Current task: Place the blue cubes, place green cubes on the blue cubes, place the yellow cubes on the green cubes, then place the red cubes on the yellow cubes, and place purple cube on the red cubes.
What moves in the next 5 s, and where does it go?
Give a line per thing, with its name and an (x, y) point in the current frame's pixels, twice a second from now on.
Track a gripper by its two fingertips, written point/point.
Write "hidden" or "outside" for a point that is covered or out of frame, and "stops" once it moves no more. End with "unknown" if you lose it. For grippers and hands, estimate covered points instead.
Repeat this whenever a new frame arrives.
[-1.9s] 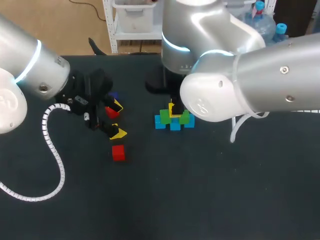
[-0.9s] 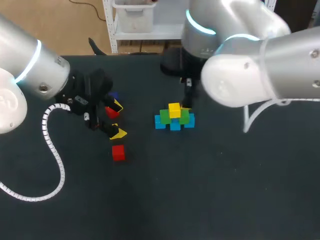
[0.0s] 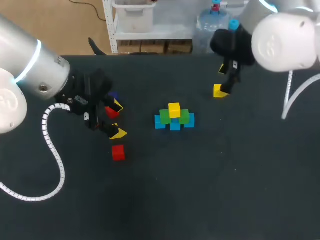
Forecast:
yellow cube: (218, 91) (218, 91) (218, 91) (218, 91) (218, 91) (218, 91) (218, 91) (218, 91) (218, 91) (218, 86) (215, 77)
robot's right gripper: (221, 95)/(223, 74) (222, 95)/(223, 74) (227, 94)/(225, 74) (226, 96)/(222, 77) (222, 97)/(220, 78) (220, 93)/(217, 75) (221, 94)/(219, 76) (220, 97)/(218, 80) (219, 96)/(217, 82) (218, 91)/(217, 85) (216, 79)/(215, 73)

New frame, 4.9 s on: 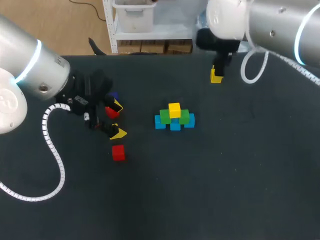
yellow cube: (216, 76) (206, 90) (197, 102) (192, 106) (194, 105) (194, 106) (192, 107) (191, 108) (190, 109) stops
robot's right gripper: (216, 81)/(215, 75) (210, 90)/(209, 84) (197, 109)/(195, 101) (192, 112)/(191, 104) (194, 111)/(193, 103) (195, 112)/(193, 104) (193, 113)/(191, 105) (192, 114)/(190, 107) (191, 115)/(189, 108) (190, 116)/(188, 109) (190, 117)/(188, 110)

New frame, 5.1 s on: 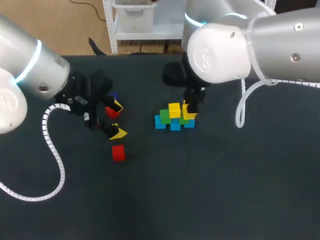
robot's right gripper: (190, 117)/(187, 110) (189, 117)/(187, 110) (189, 117)/(187, 110) (188, 116)/(186, 109) (187, 116)/(185, 109) (187, 116)/(185, 107) (189, 116)/(185, 96) (205, 105)/(204, 84) (209, 104)/(208, 98) (212, 105)/(212, 91) (226, 94)/(225, 73)

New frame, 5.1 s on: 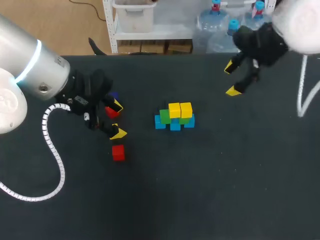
robot's left gripper: (120, 110)/(123, 134) (120, 110)/(123, 134) (120, 110)/(123, 134) (112, 116)/(116, 139) (111, 115)/(116, 135) (110, 117)/(116, 134) (110, 121)/(117, 139) (110, 121)/(116, 139) (110, 122)/(116, 140) (115, 127)/(117, 135) (119, 126)/(120, 133)
robot's right gripper: (230, 93)/(228, 73) (241, 97)/(239, 75) (242, 102)/(240, 78) stops

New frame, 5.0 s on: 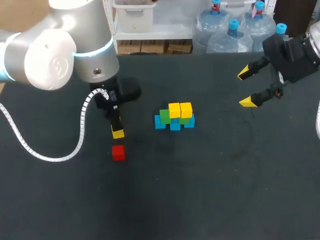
yellow cube: (118, 131) (120, 136) (120, 136) (120, 136) (122, 134) (126, 128) (133, 121) (141, 112) (144, 109) (148, 107) (156, 106)
robot's left gripper: (119, 126)/(120, 133) (121, 131)/(123, 140) (119, 124)/(123, 144) (117, 124)/(122, 144) (117, 126)/(121, 144) (120, 132)/(121, 138) (130, 118)/(131, 126) (143, 106)/(144, 114) (140, 107)/(141, 115) (145, 104)/(145, 112) (155, 104)/(155, 111)

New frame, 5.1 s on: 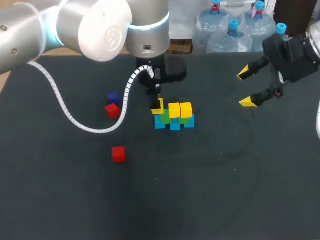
robot's left gripper: (156, 103)/(156, 111) (158, 104)/(159, 112) (160, 105)/(160, 112) (160, 105)/(161, 112) (160, 106)/(160, 113) (161, 106)/(161, 113) (161, 106)/(161, 113) (160, 107)/(160, 114) (160, 107)/(161, 114) (161, 99)/(162, 120) (159, 94)/(161, 115)

